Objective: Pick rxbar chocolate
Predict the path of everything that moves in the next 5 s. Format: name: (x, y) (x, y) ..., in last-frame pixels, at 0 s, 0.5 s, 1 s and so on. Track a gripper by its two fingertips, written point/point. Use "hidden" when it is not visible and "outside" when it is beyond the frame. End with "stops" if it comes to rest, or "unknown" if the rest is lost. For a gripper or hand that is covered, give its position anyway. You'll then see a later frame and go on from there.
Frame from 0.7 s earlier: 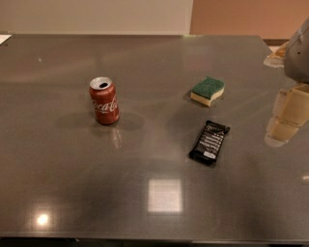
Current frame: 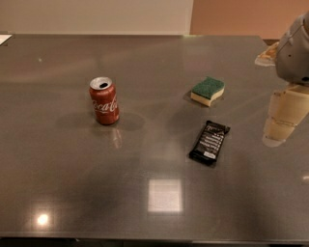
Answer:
robot gripper: (256, 62)/(269, 145) (237, 71)/(263, 148) (219, 80)/(257, 151) (202, 90)/(250, 155) (189, 101)/(243, 161) (184, 111)/(241, 164) (181, 118)/(241, 168) (181, 121)/(241, 169) (186, 129)/(231, 164) (192, 136)/(218, 156) (197, 140)/(218, 155)

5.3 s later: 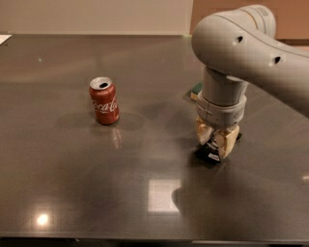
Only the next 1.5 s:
black chocolate rxbar: (218, 144) (215, 133) (208, 115) (201, 100)
robot gripper: (202, 144)/(222, 158) (198, 130)/(219, 147) (190, 110)/(211, 129) (184, 94)/(205, 114)

